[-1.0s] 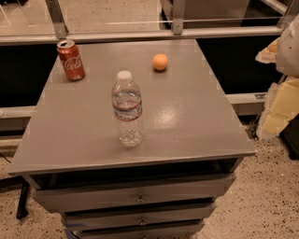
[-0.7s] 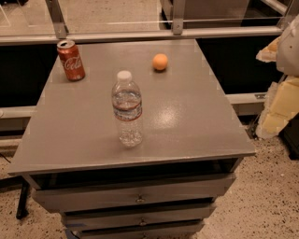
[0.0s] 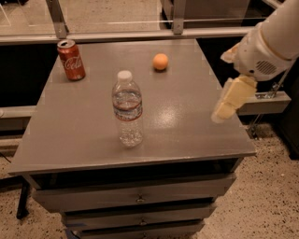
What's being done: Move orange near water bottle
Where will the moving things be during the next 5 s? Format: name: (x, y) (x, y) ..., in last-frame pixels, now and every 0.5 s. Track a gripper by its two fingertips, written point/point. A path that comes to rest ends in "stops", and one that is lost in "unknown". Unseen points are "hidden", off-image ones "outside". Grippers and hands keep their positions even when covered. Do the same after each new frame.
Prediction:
robot gripper: (215, 119)/(221, 57) (188, 108)/(201, 54) (178, 102)/(195, 52) (174, 94)/(198, 49) (167, 75)/(202, 42) (163, 70)/(197, 44) (159, 69)/(191, 45) (156, 69)/(185, 47) (151, 67)/(178, 47) (151, 66)/(169, 51) (151, 65)/(161, 55)

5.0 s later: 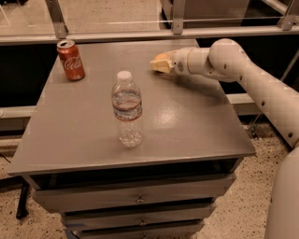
orange: (162, 62) (164, 66) (167, 70) (165, 85) (165, 102) (168, 114) (165, 121) (160, 121) (157, 119) (157, 125) (158, 126)
robot gripper: (151, 65)/(161, 55) (153, 70)/(163, 59) (155, 75)/(164, 62) (152, 92)/(161, 76) (153, 110)/(159, 92) (156, 123)/(160, 103) (153, 131)/(157, 110) (148, 131)/(151, 110) (146, 128)/(149, 108) (147, 139)/(154, 100) (157, 143)/(168, 96)

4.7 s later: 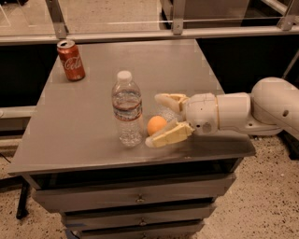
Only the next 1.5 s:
robot gripper: (147, 142)/(156, 98) (162, 144)/(174, 95) (177, 145)/(191, 92) (186, 146)/(203, 90)

